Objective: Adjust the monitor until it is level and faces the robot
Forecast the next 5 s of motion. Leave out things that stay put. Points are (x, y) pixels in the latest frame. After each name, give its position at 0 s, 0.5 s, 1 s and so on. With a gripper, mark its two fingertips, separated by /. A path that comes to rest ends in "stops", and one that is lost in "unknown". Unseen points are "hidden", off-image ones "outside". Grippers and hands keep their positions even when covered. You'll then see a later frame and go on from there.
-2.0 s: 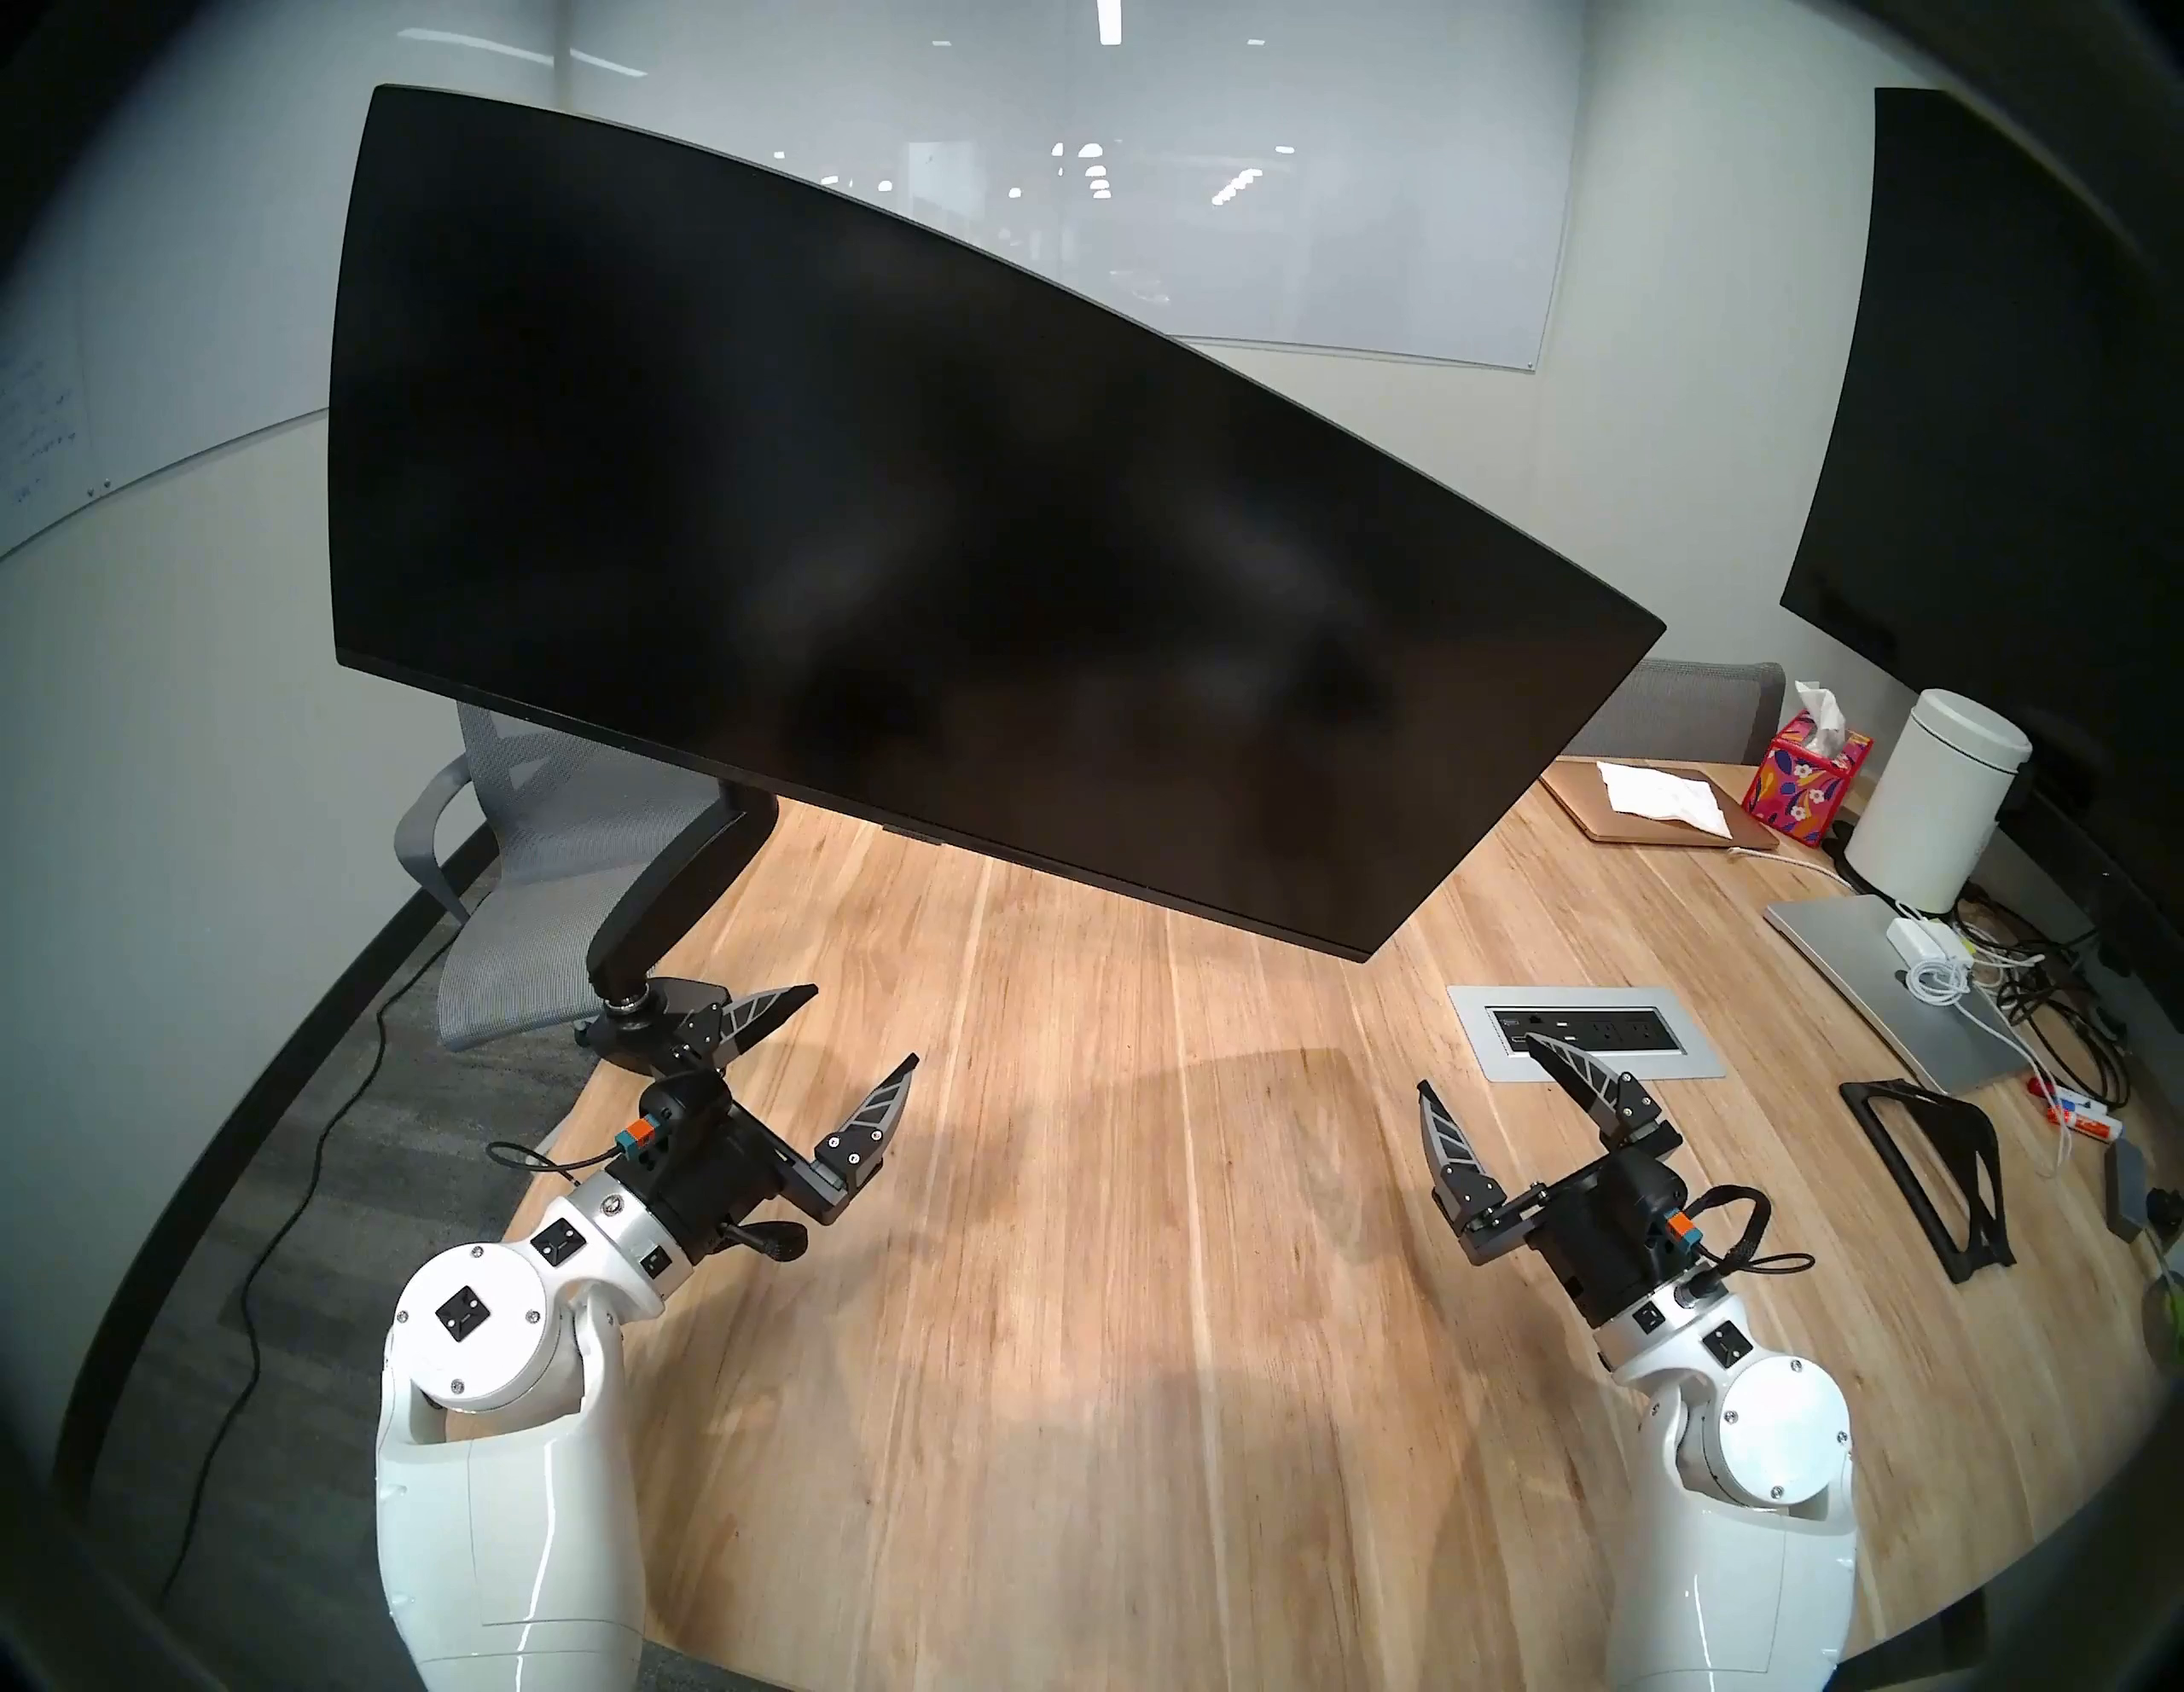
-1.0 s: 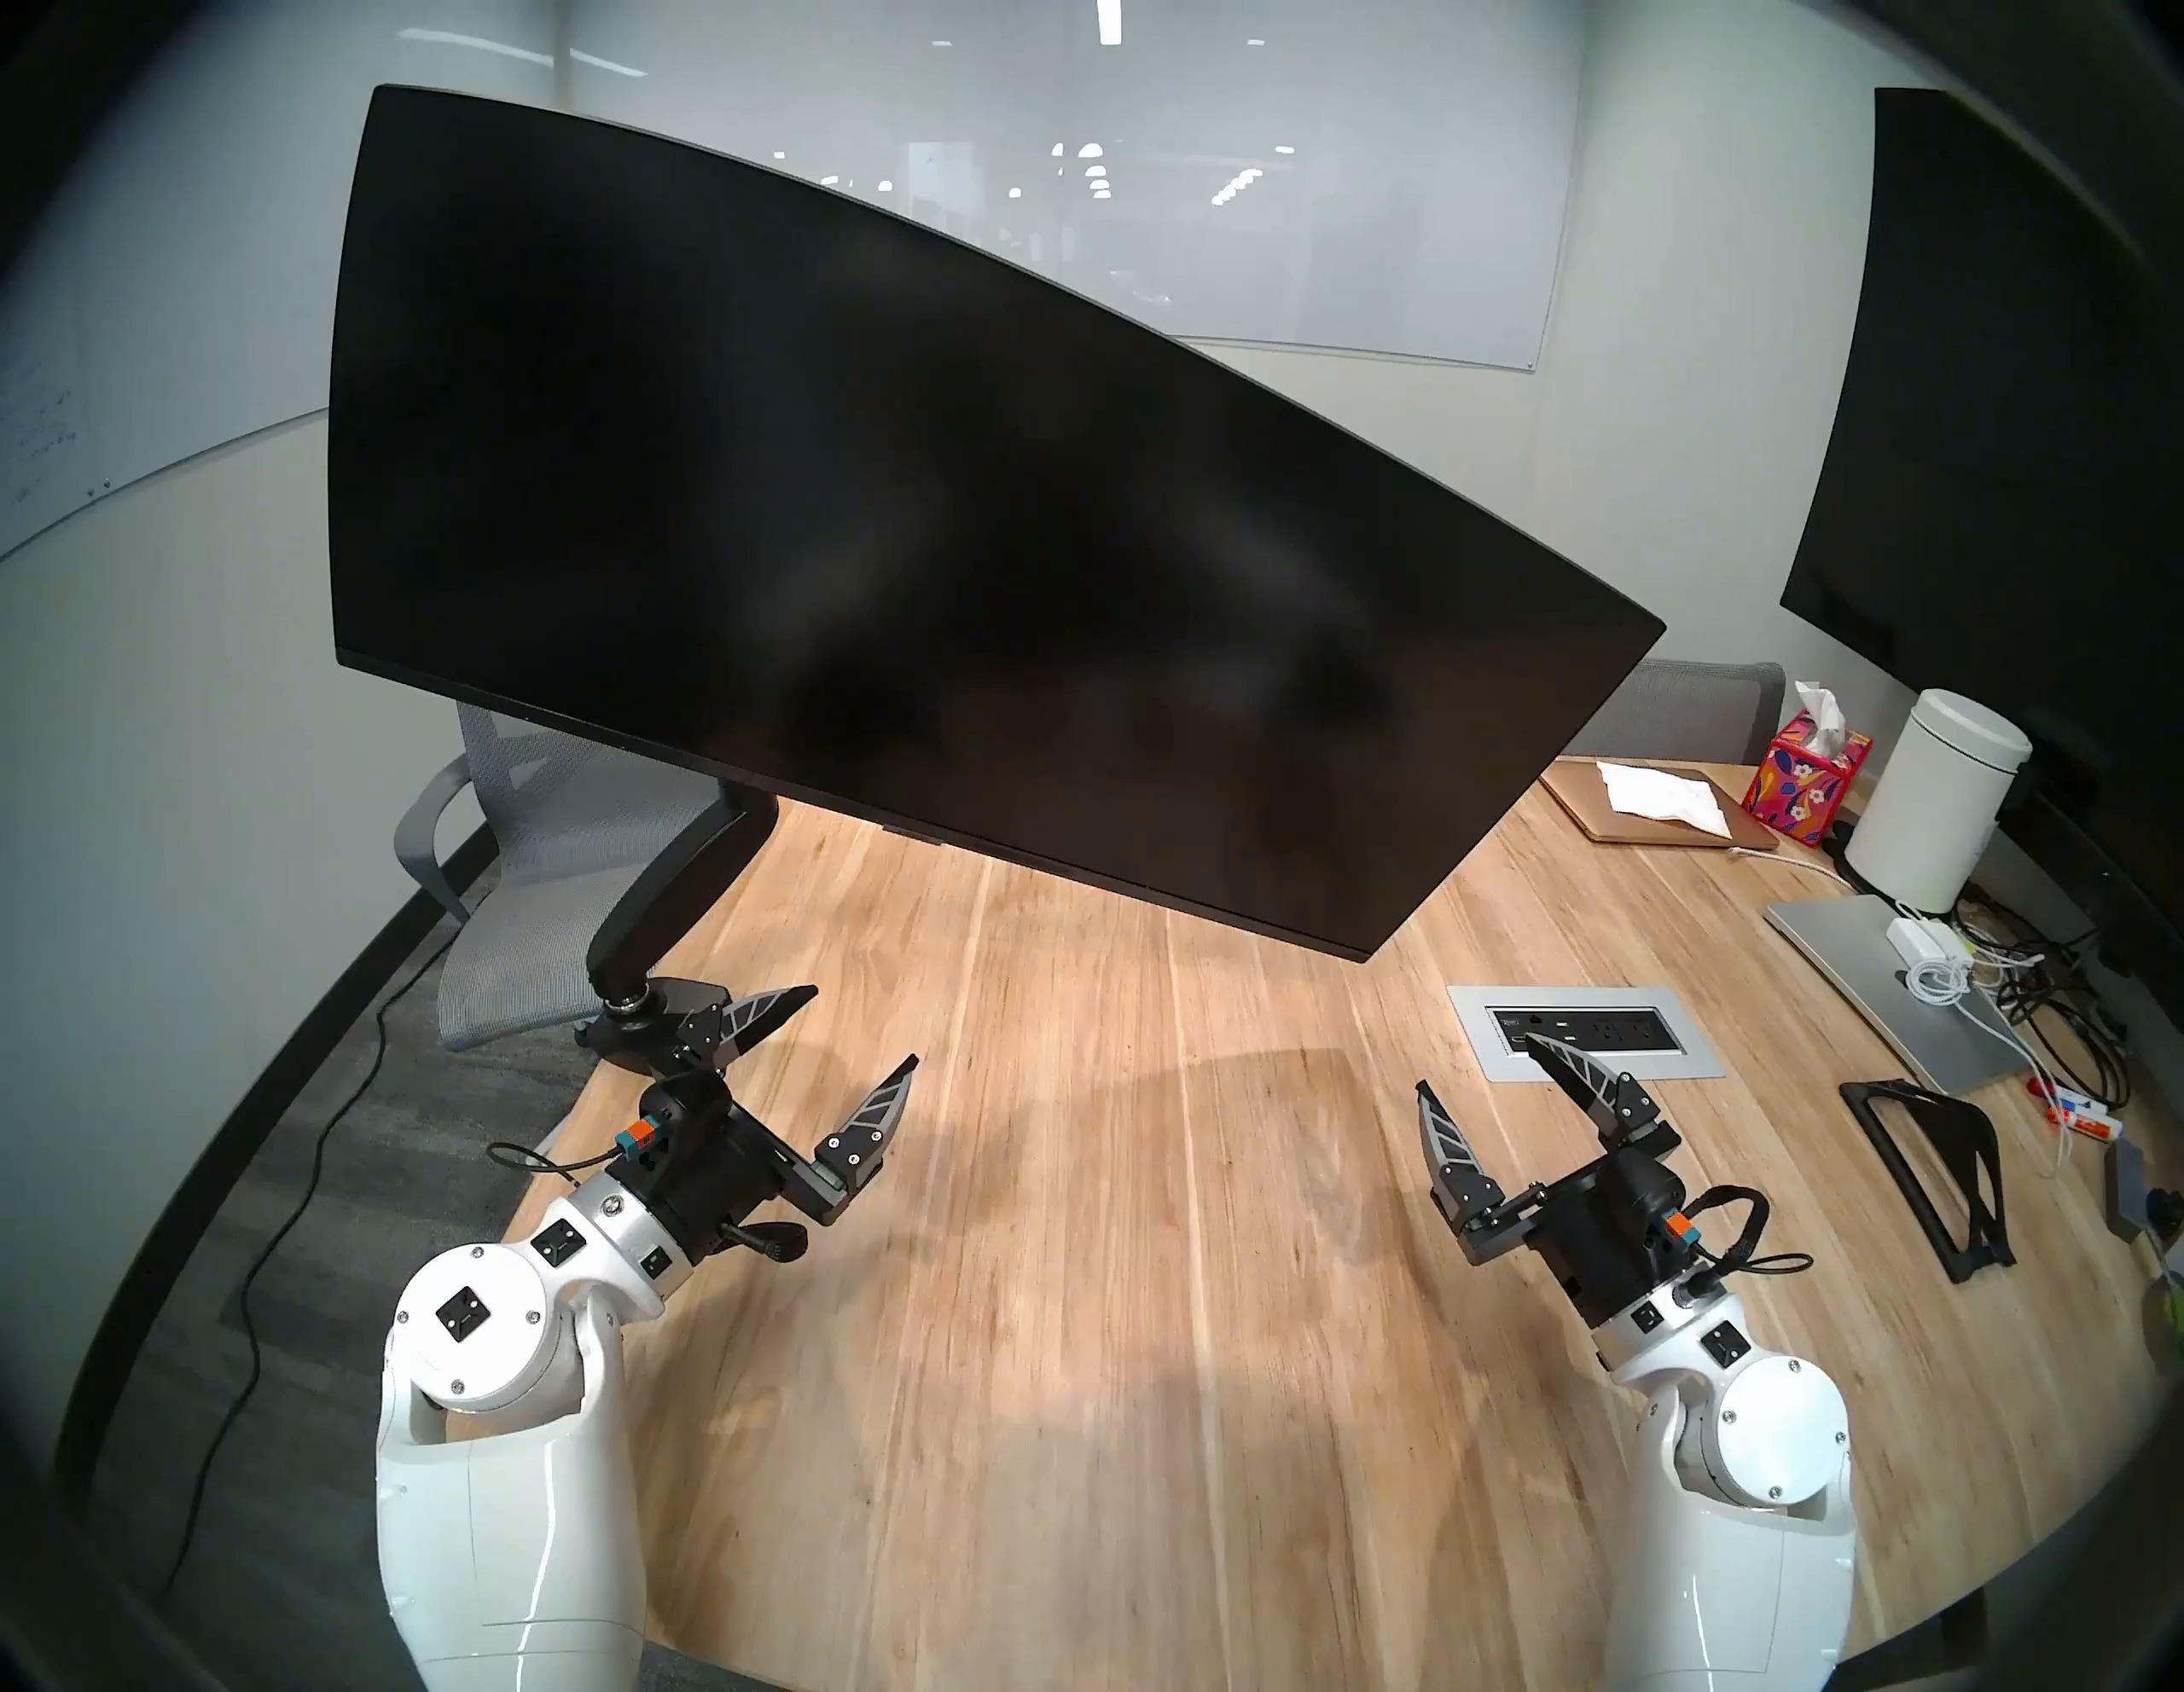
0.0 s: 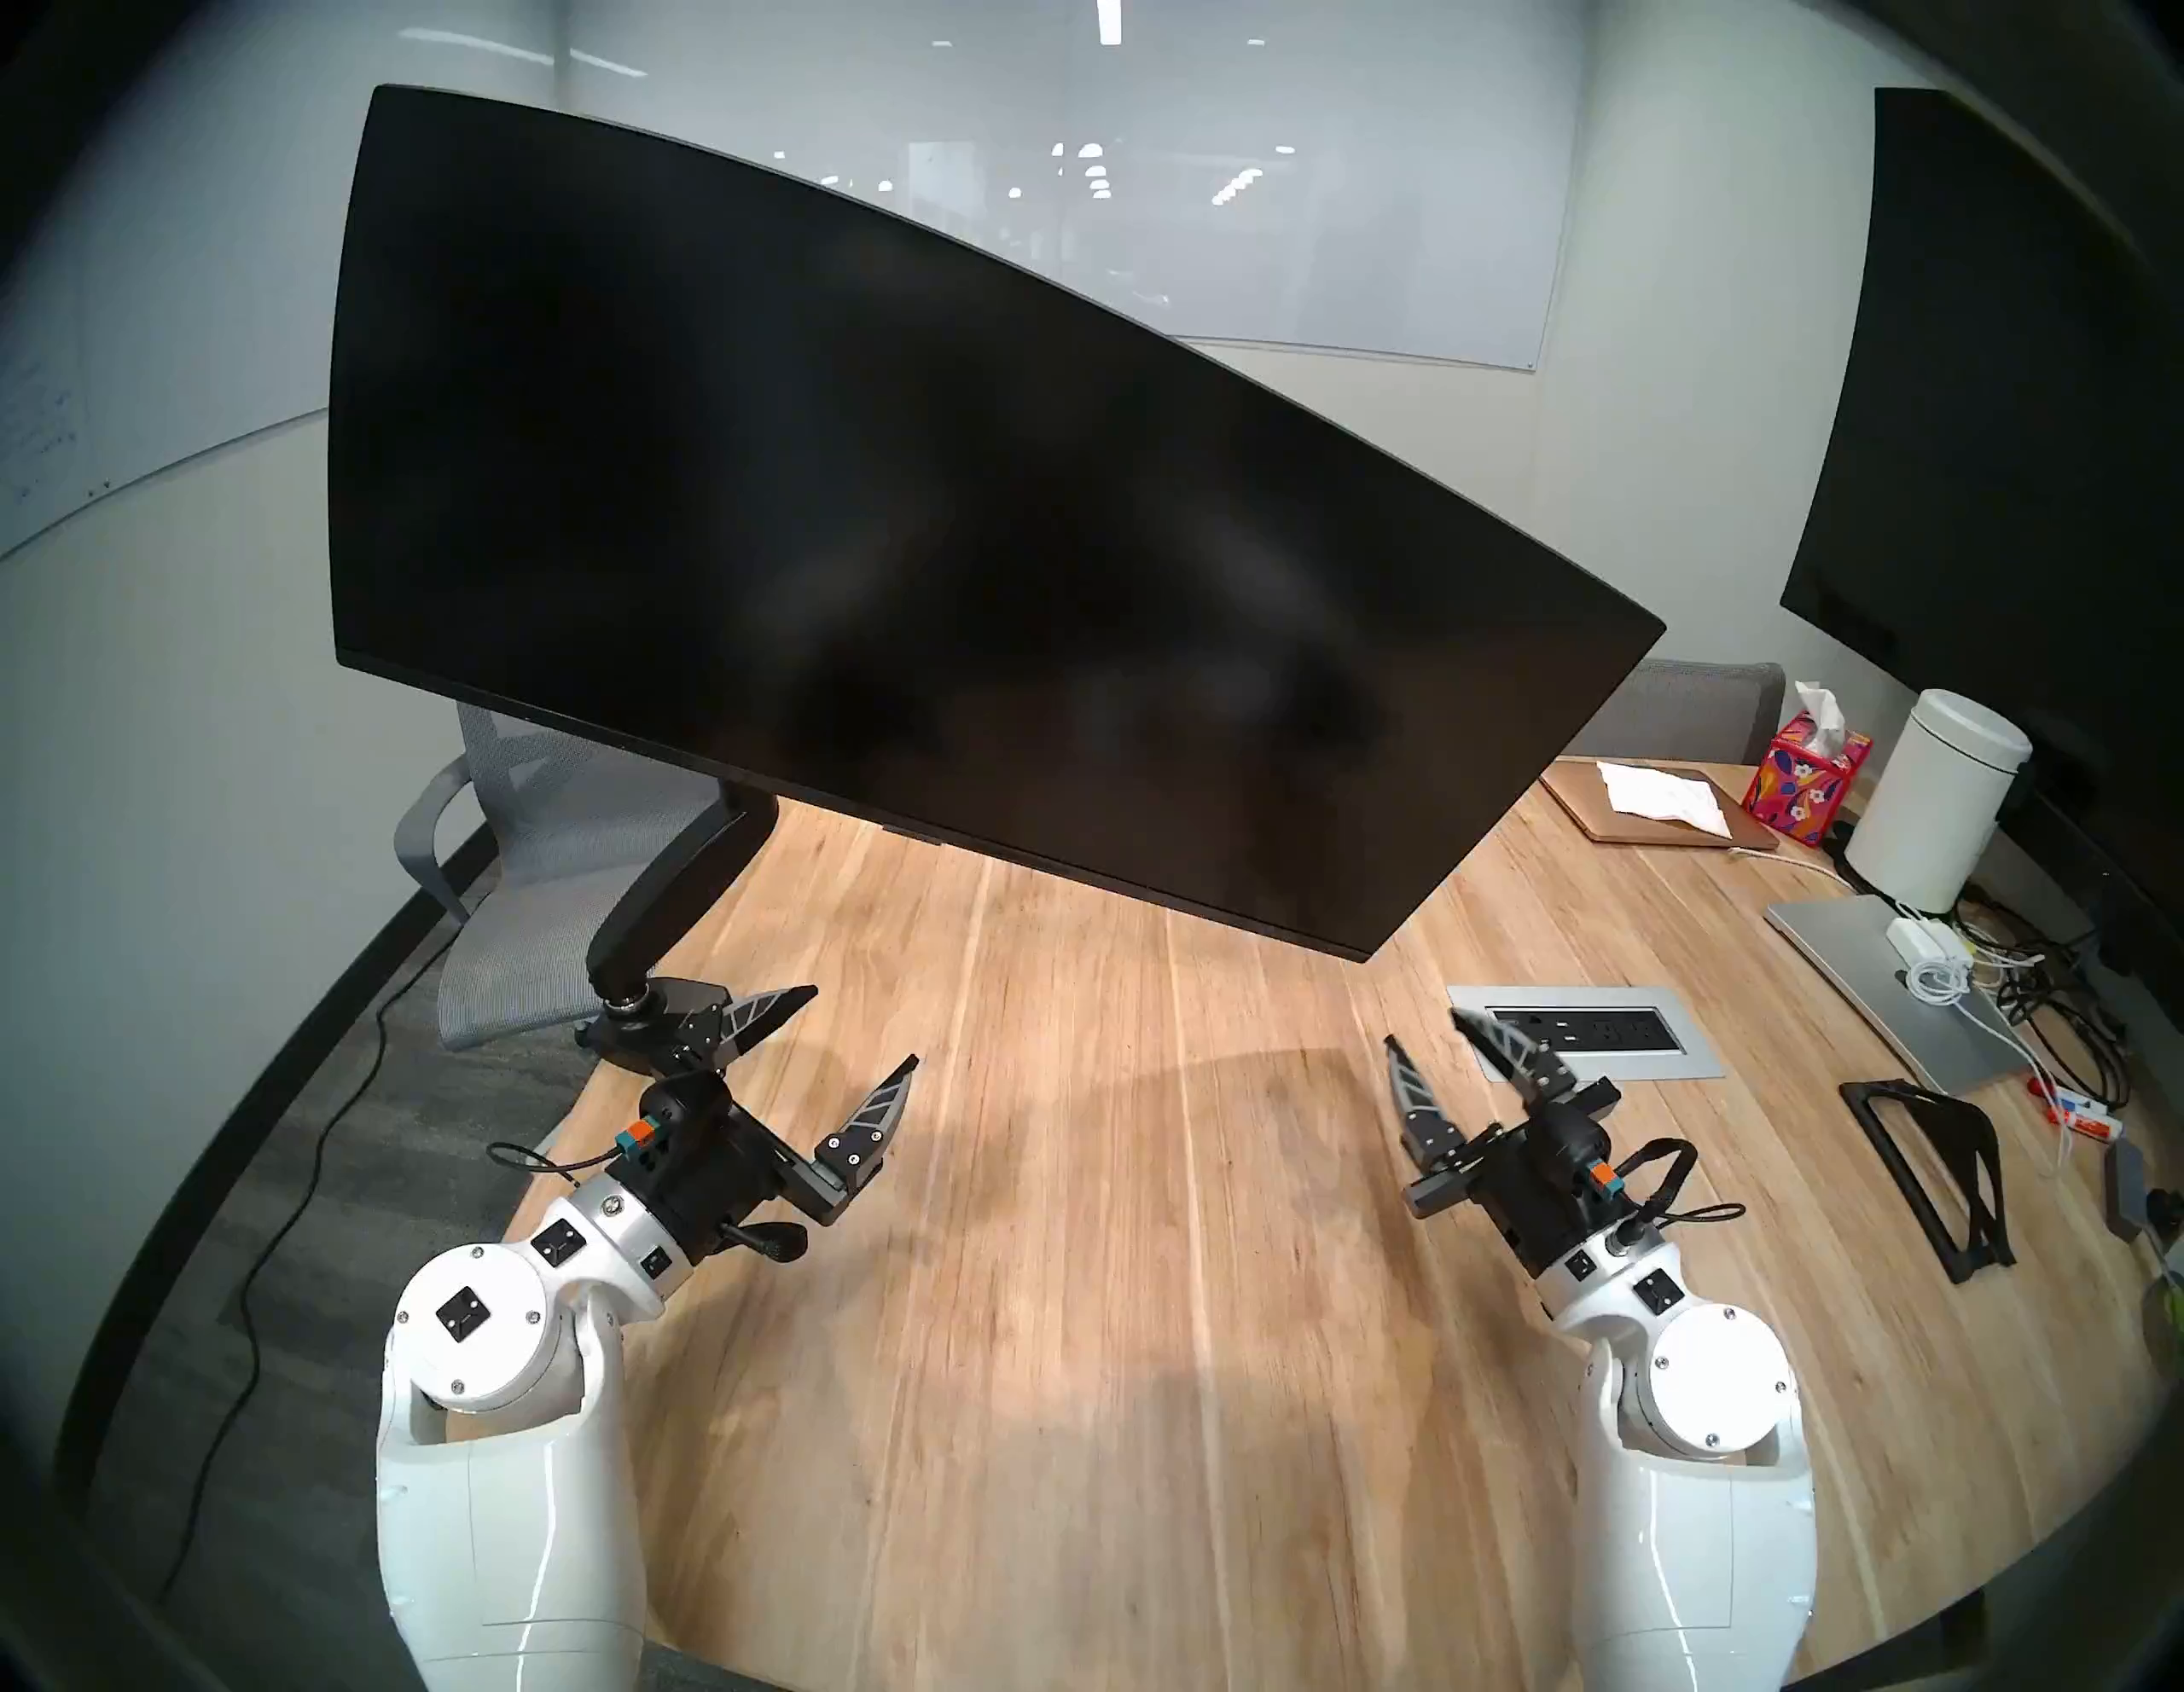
robot's right gripper: (1465, 1000)/(1368, 1048) (1424, 1027)/(1390, 1045) (1399, 1057)/(1396, 1059) (1386, 1053)/(1383, 1054) (1388, 1043)/(1385, 1045) (1395, 1048)/(1392, 1049) (1387, 1029)/(1384, 1032) (1375, 1027)/(1371, 1029) (1356, 1020)/(1354, 1022) (1348, 1008)/(1345, 1010) (1348, 995)/(1345, 997)

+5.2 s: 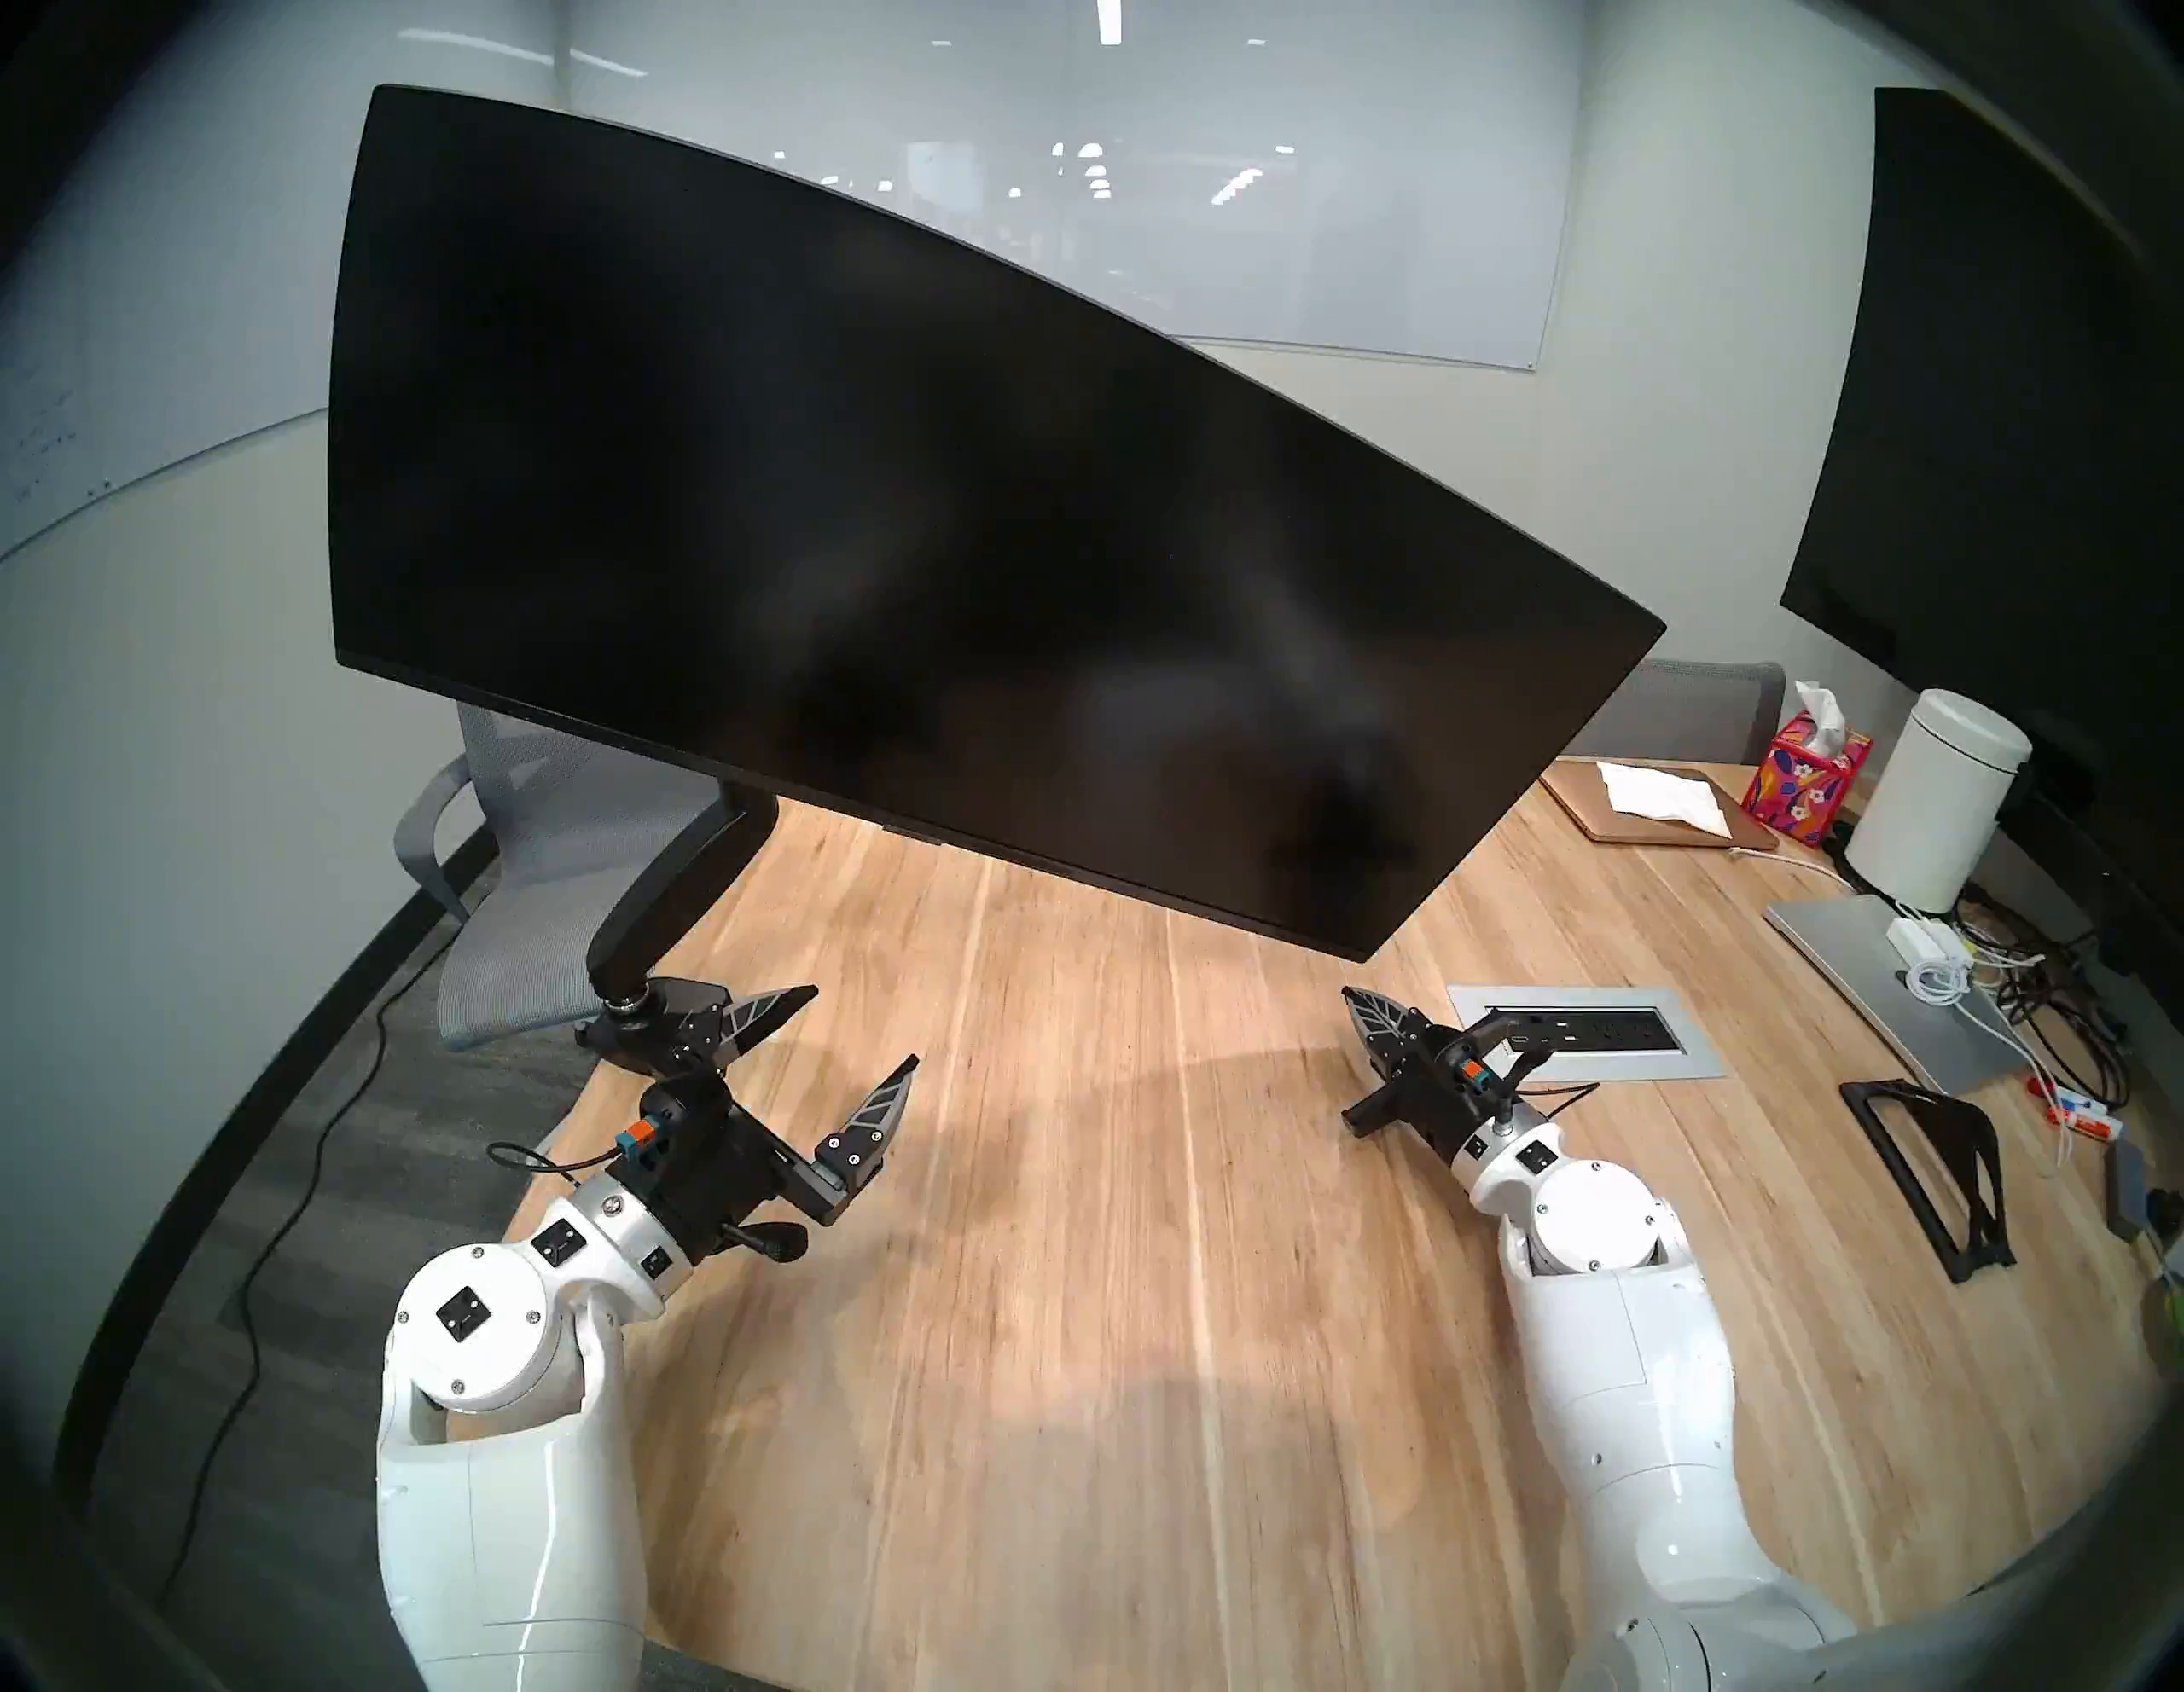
robot's right gripper: (1347, 990)/(1344, 991) (1332, 992)/(1329, 994) (1321, 984)/(1319, 986) (1316, 974)/(1314, 976) (1313, 972)/(1310, 973) (1317, 962)/(1315, 964) (1317, 963)/(1315, 964) (1305, 956)/(1303, 958) (1305, 944)/(1303, 945) stops

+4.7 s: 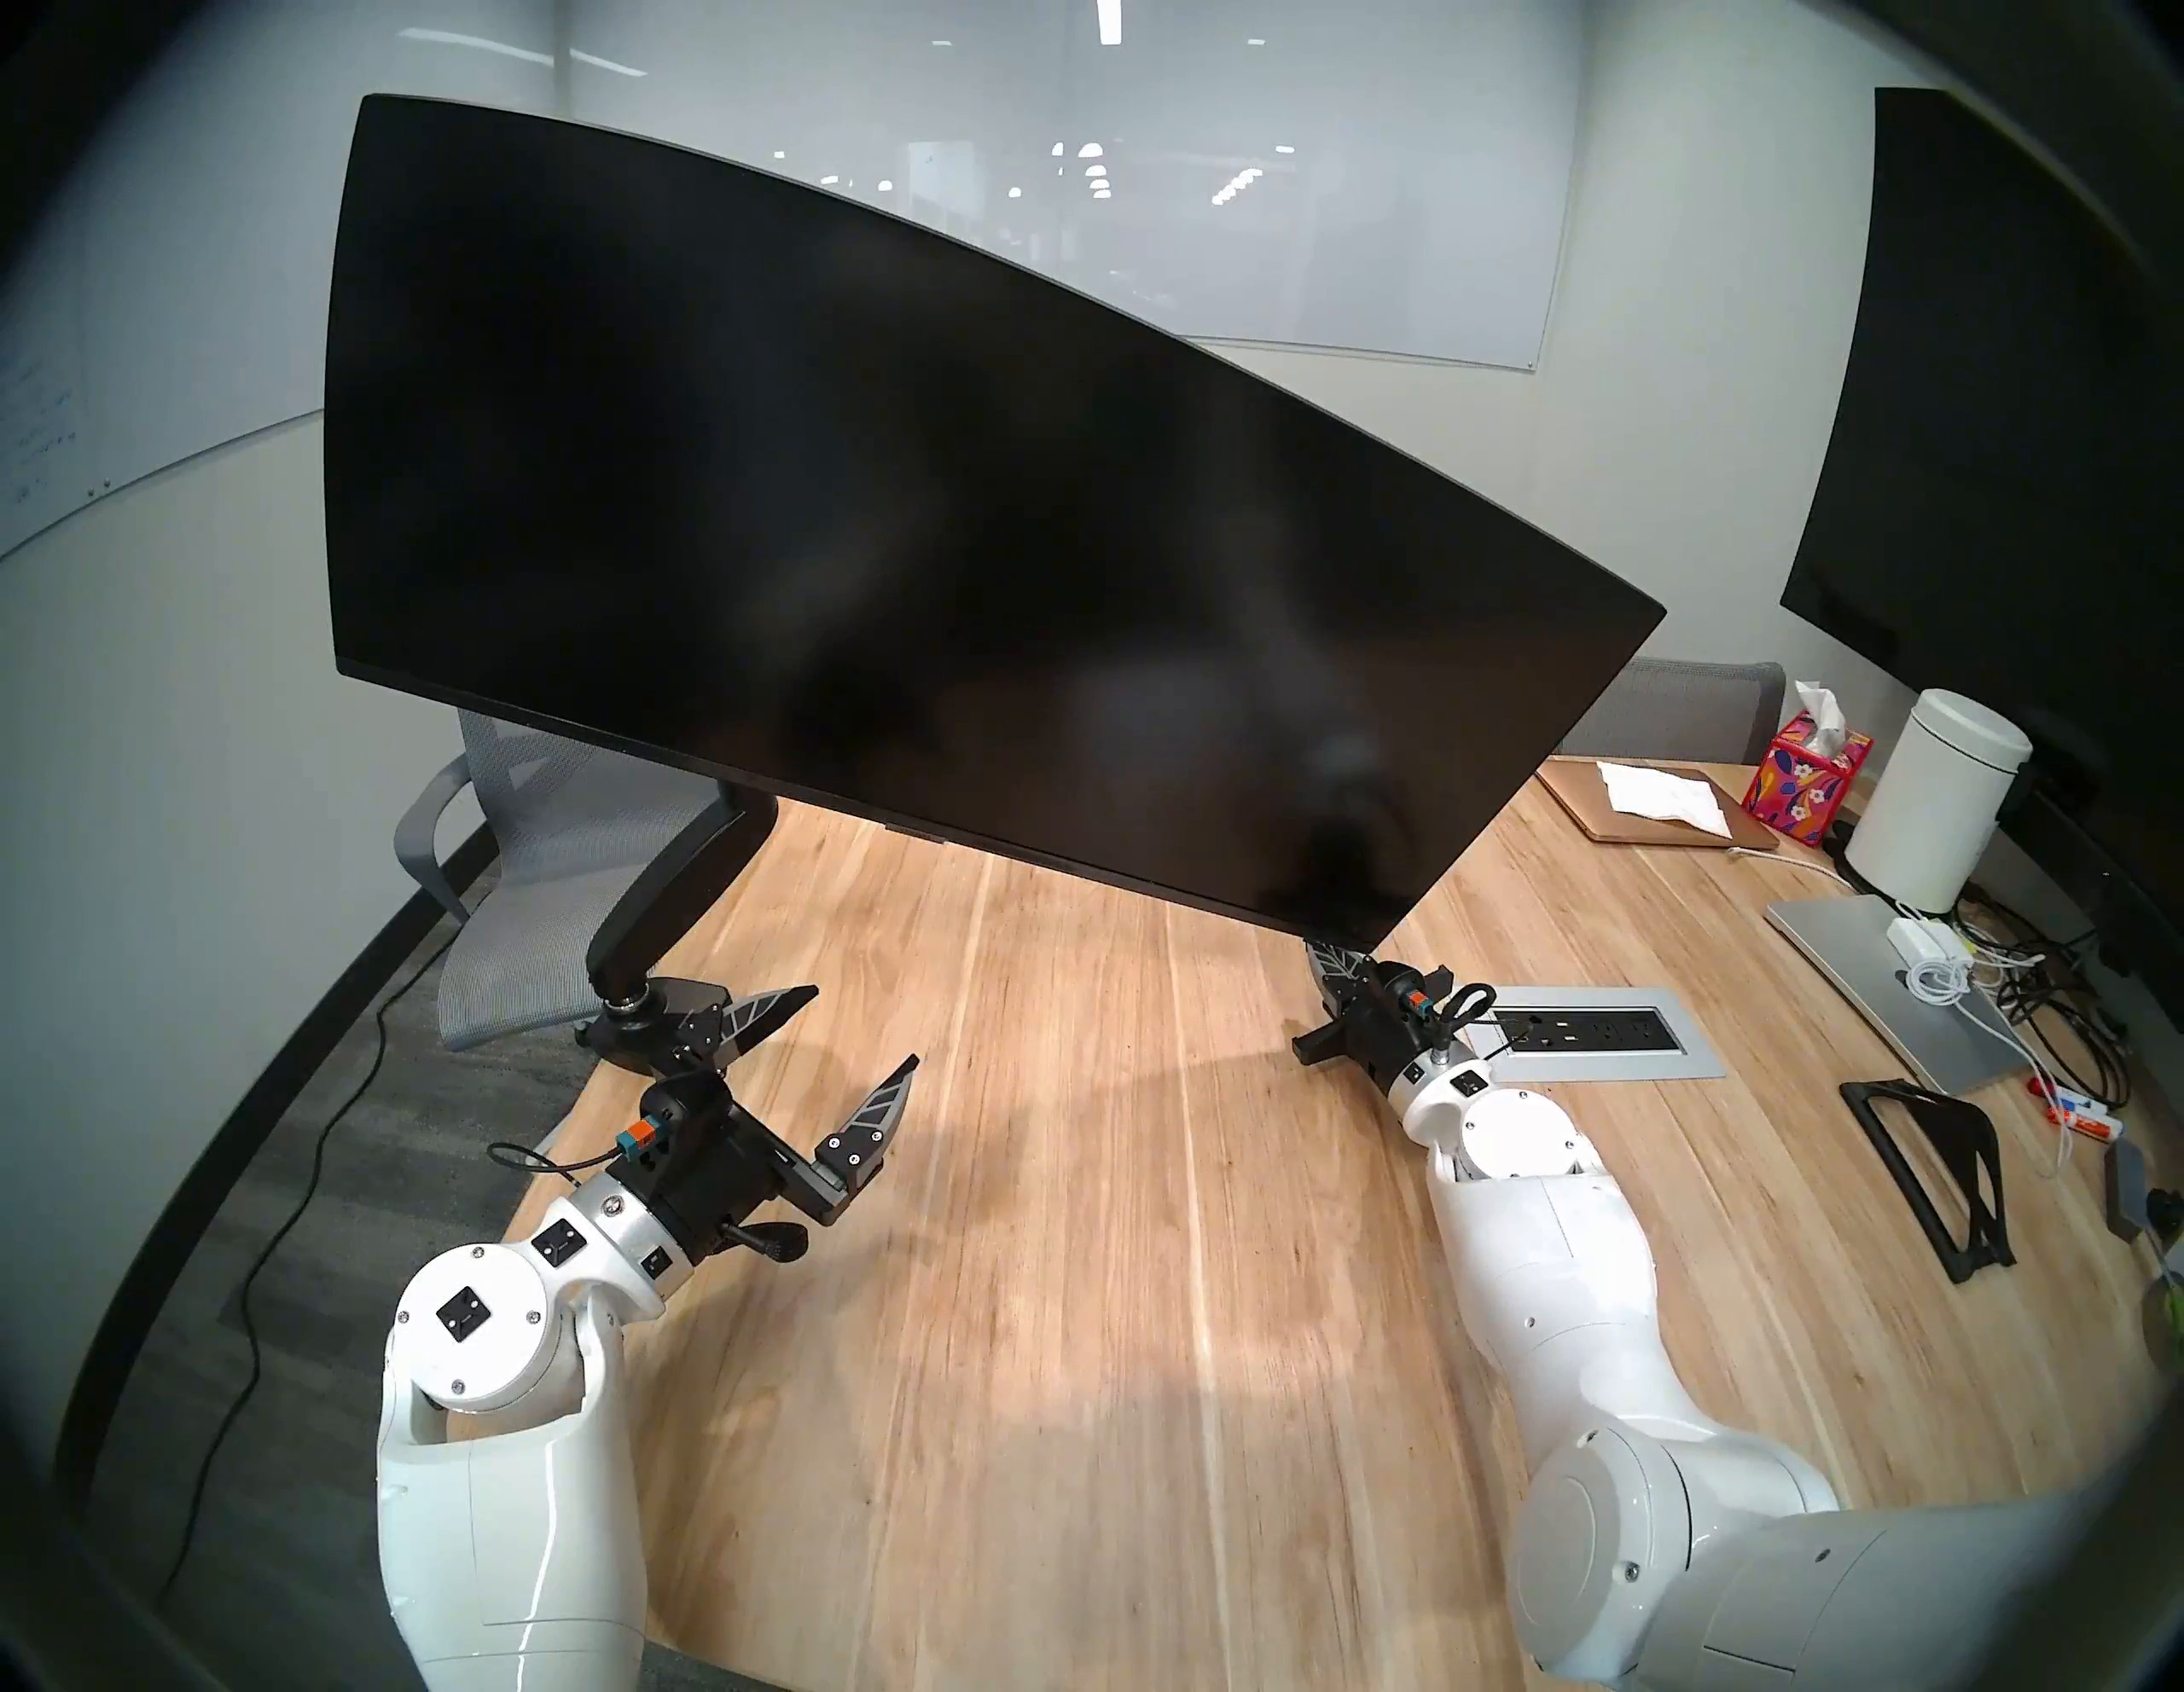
robot's right gripper: (1308, 938)/(1305, 939) (1311, 931)/(1309, 932) (1316, 921)/(1314, 922) (1312, 908)/(1309, 909) (1312, 896)/(1309, 898) (1327, 885)/(1324, 886) (1338, 877)/(1335, 878) (1346, 872)/(1342, 873) (1358, 859)/(1355, 860) stops

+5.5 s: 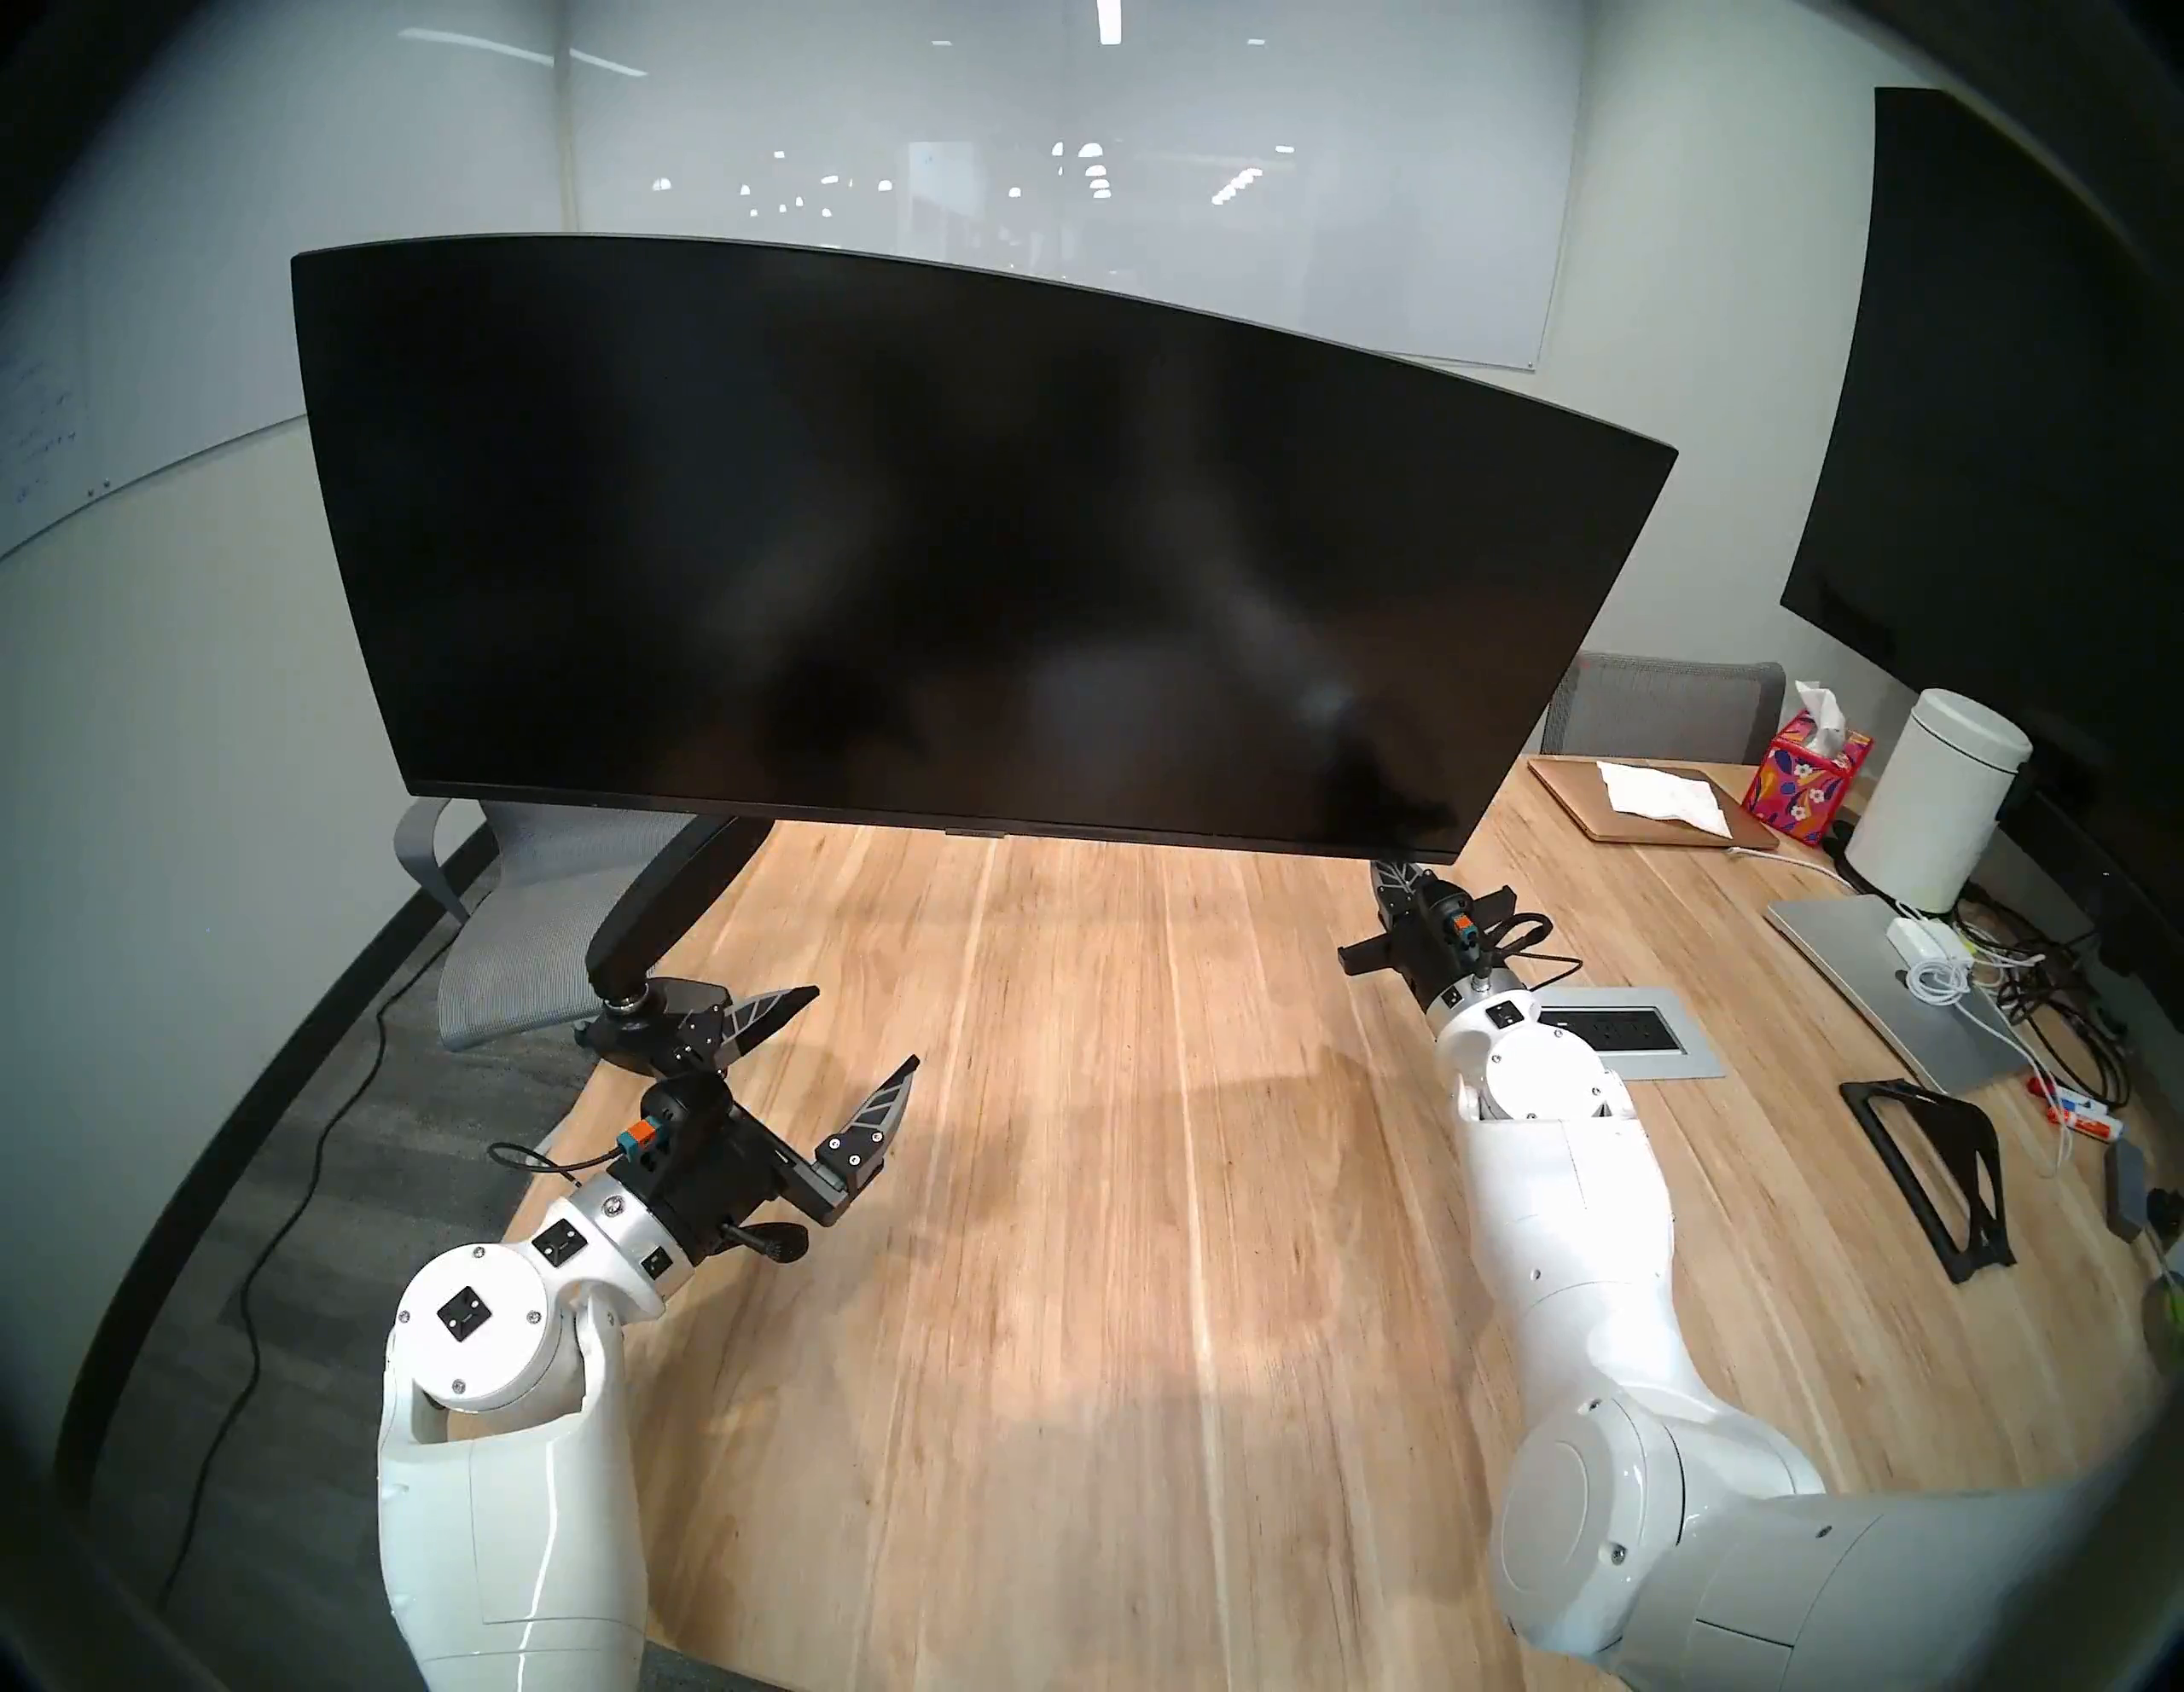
robot's right gripper: (1373, 845)/(1370, 846) (1380, 839)/(1376, 840) (1380, 836)/(1376, 838) (1383, 832)/(1380, 833) (1401, 812)/(1398, 814) (1414, 797)/(1411, 799) stops

